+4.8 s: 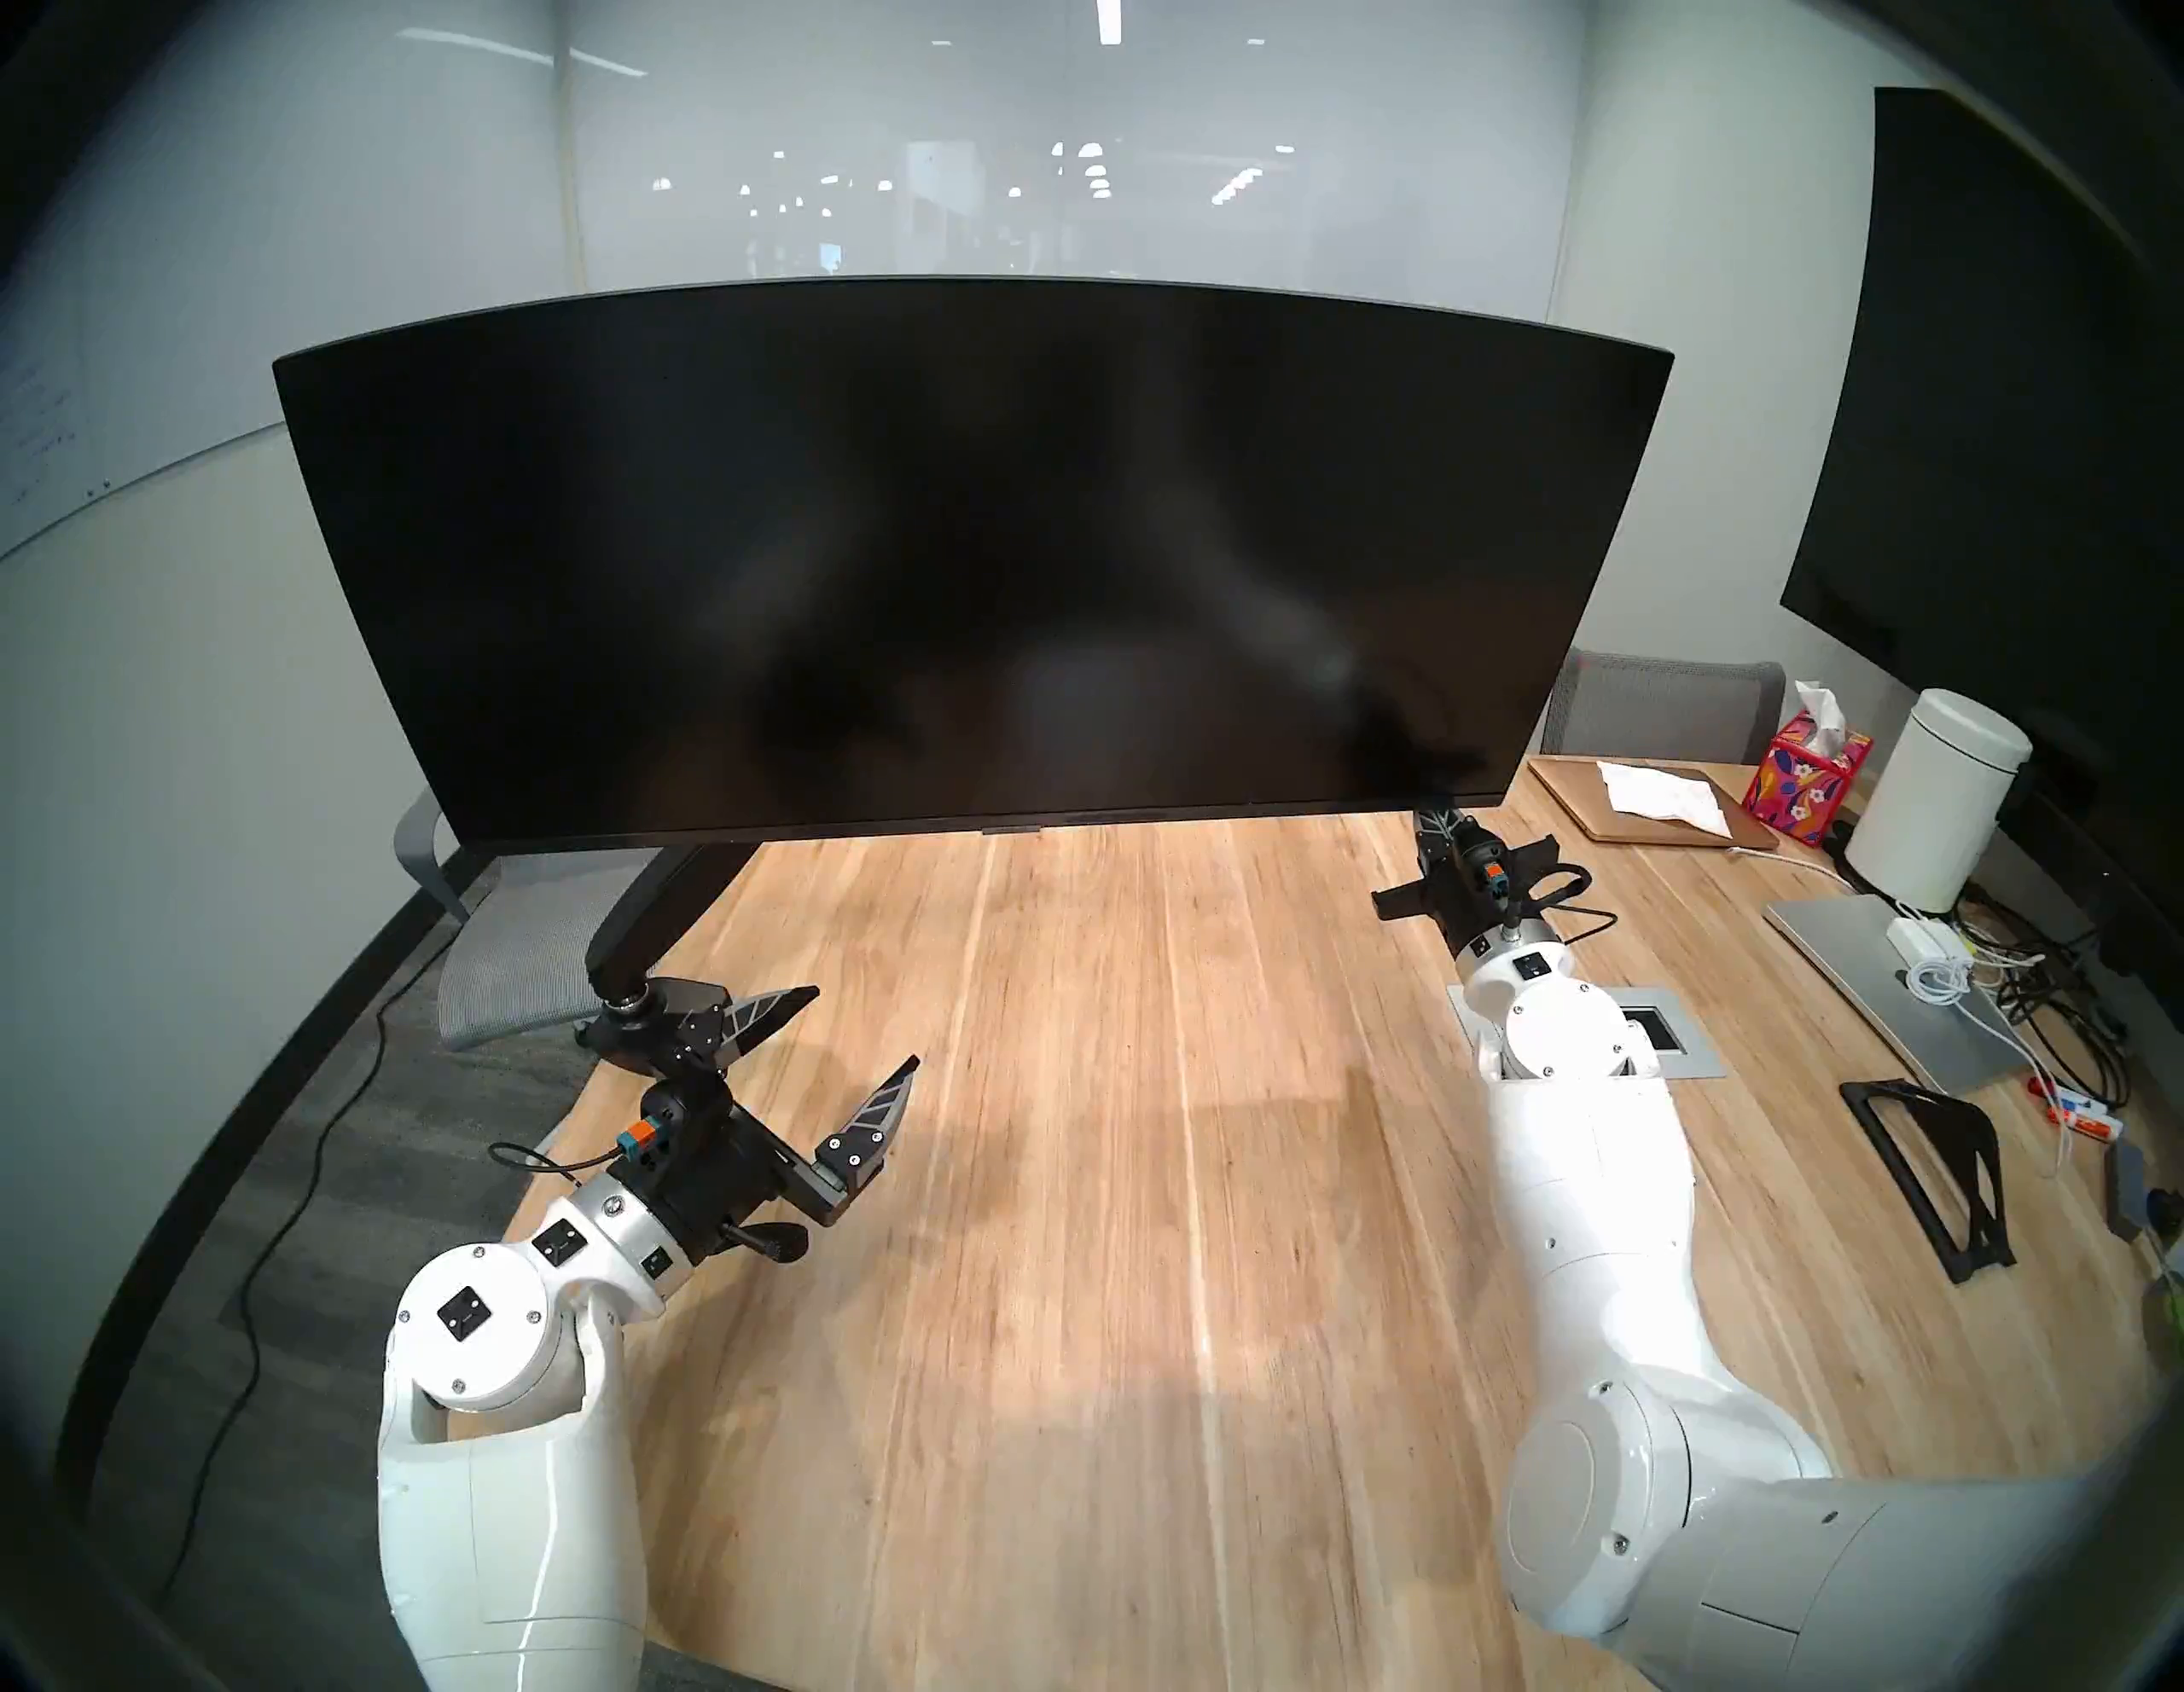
robot's right gripper: (1418, 789)/(1415, 790) (1418, 790)/(1415, 791) (1417, 791)/(1414, 791) (1417, 791)/(1414, 792) (1416, 793)/(1413, 794) (1416, 794)/(1413, 795) (1416, 795)/(1413, 797) (1417, 800)/(1414, 801) (1428, 807)/(1425, 808) (1438, 815)/(1436, 817) (1456, 842)/(1453, 844)

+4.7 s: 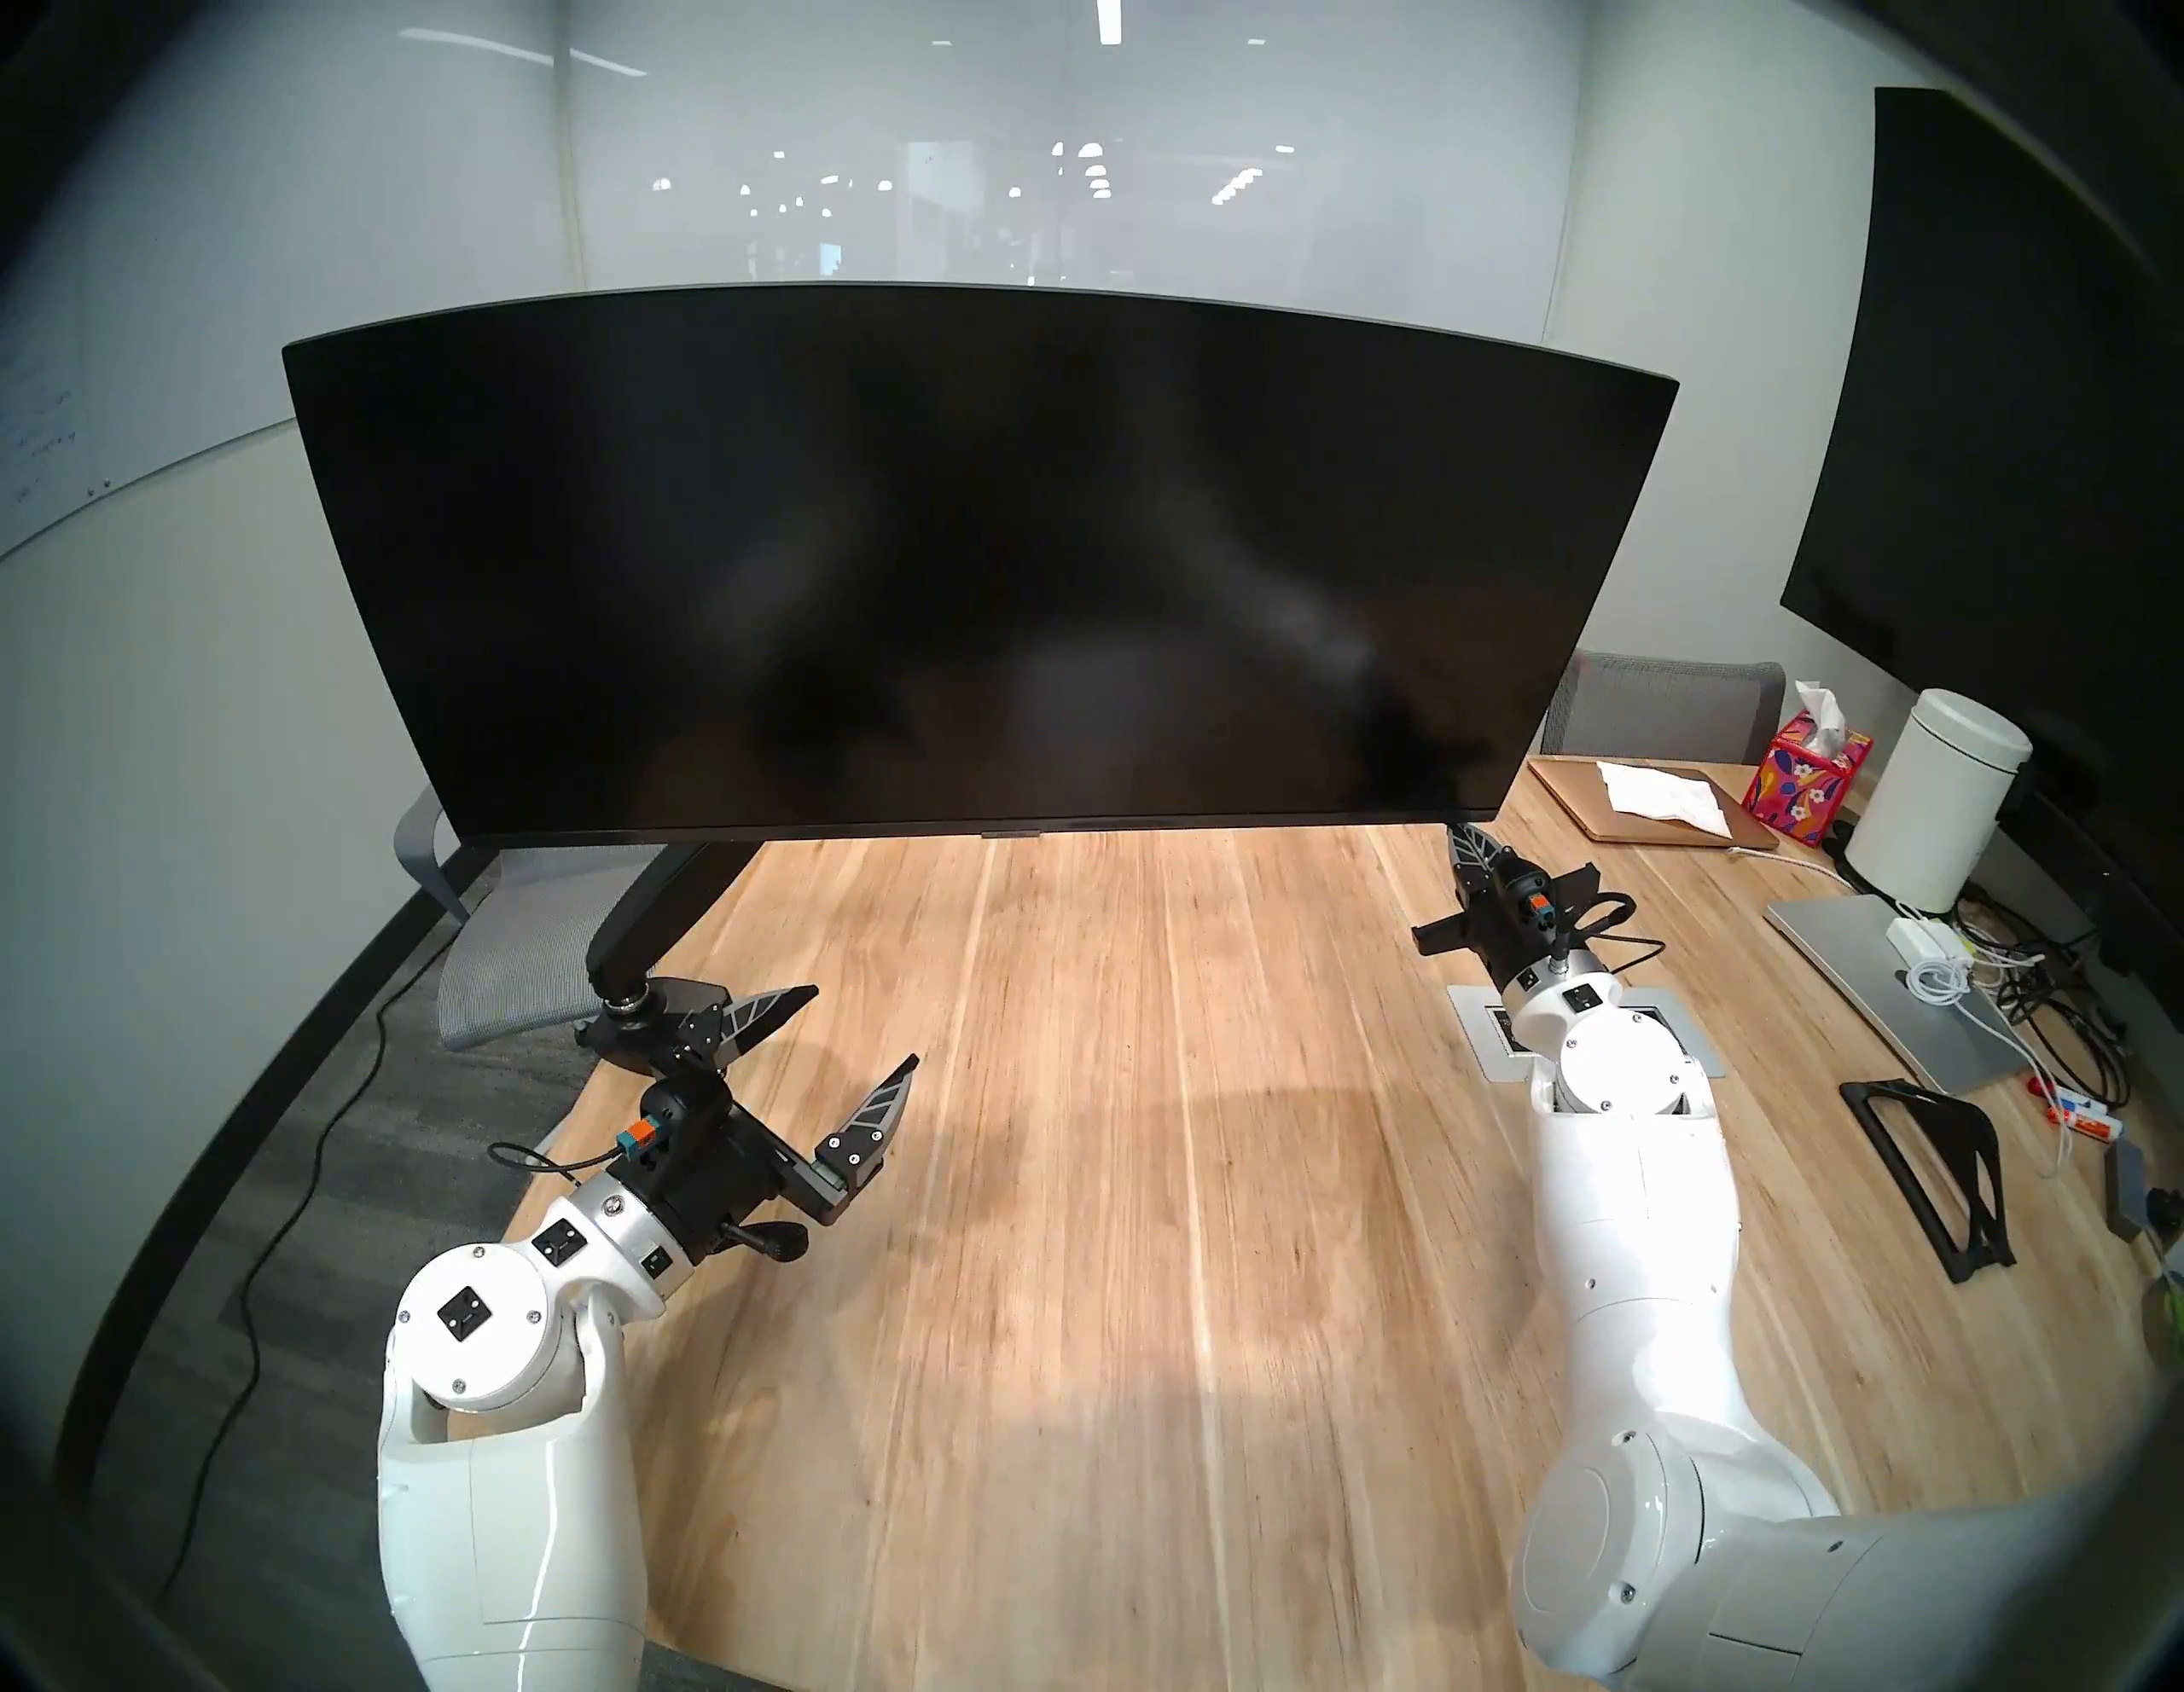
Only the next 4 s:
robot's right gripper: (1452, 822)/(1448, 823) (1455, 850)/(1451, 851) (1446, 869)/(1443, 870) (1460, 869)/(1456, 870) (1477, 882)/(1473, 883) (1524, 880)/(1520, 881) (1660, 865)/(1555, 896) (1699, 903)/(1598, 935) (1698, 907)/(1598, 941)

